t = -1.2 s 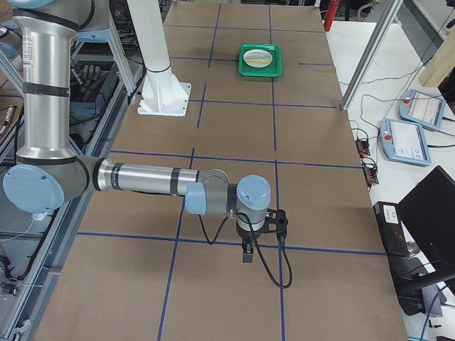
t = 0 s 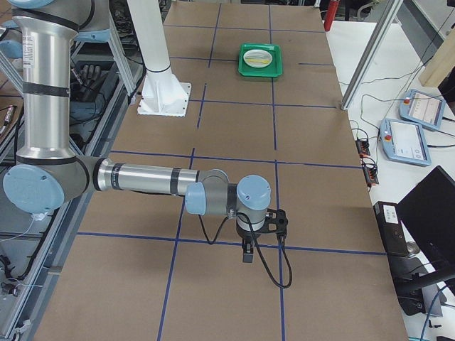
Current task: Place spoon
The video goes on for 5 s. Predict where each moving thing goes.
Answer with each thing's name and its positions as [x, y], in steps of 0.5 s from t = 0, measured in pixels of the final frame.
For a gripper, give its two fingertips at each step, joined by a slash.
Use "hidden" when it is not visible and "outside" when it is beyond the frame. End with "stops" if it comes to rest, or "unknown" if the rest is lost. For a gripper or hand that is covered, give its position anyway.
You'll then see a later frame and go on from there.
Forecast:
right gripper: outside outside outside [258, 49]/[258, 46] [258, 56]/[258, 53] [257, 61]/[257, 59] [257, 62]/[257, 60] [257, 62]/[257, 60] [257, 62]/[257, 60] [258, 61]/[258, 59] [262, 60]/[262, 57]

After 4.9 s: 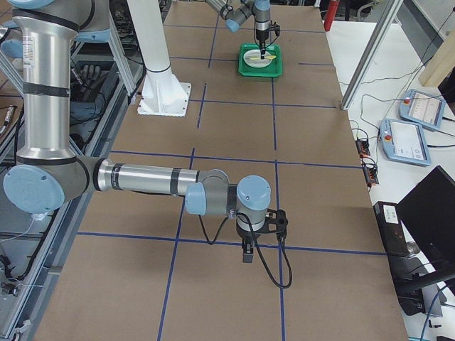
yellow plastic spoon: [264, 58] [263, 63] [261, 69] stops
right gripper: [262, 59]/[262, 57] [260, 65]/[260, 63] [258, 71]/[258, 68] [260, 72]/[260, 69] [265, 57]/[265, 54] outside outside outside outside outside outside

